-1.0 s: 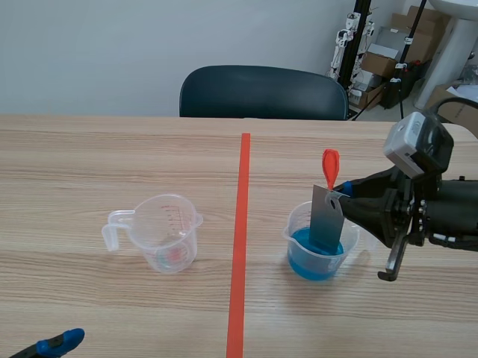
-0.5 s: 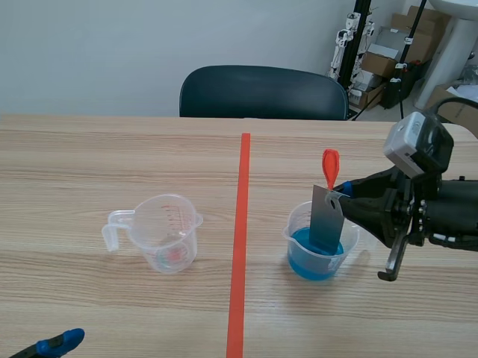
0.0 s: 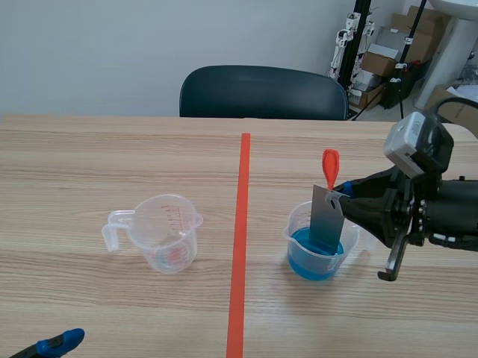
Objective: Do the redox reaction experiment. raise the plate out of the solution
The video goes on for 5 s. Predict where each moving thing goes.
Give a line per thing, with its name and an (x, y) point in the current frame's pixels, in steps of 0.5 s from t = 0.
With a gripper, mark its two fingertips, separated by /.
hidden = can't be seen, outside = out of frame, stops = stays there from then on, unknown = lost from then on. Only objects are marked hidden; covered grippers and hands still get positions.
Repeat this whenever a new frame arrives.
metal plate with orange handle: (326, 216) (326, 216) (331, 203) (337, 189) (348, 168) (365, 139) (374, 125) (377, 104) (383, 92) (381, 87) (372, 90)
robot's left gripper: (78, 346)/outside (78, 346)/outside (78, 346)/outside (78, 346)/outside (78, 346)/outside (78, 346)/outside outside outside outside outside outside
robot's right gripper: (337, 196)/(337, 195) (337, 196)/(337, 195) (347, 184)/(348, 183) (352, 170)/(352, 169) (368, 148)/(368, 147) (393, 122)/(394, 121) (407, 81)/(407, 81) (409, 62)/(410, 61) (418, 36)/(419, 36) (402, 52)/(402, 52) (398, 48)/(398, 47)

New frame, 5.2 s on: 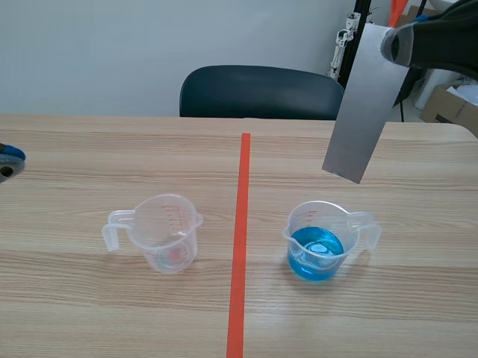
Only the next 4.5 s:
robot's left gripper: (10, 158)/(10, 158) (154, 165)/(154, 165) (209, 147)/(209, 147) (240, 150)/(240, 150) (276, 148)/(276, 148) (272, 160)/(272, 160) stops

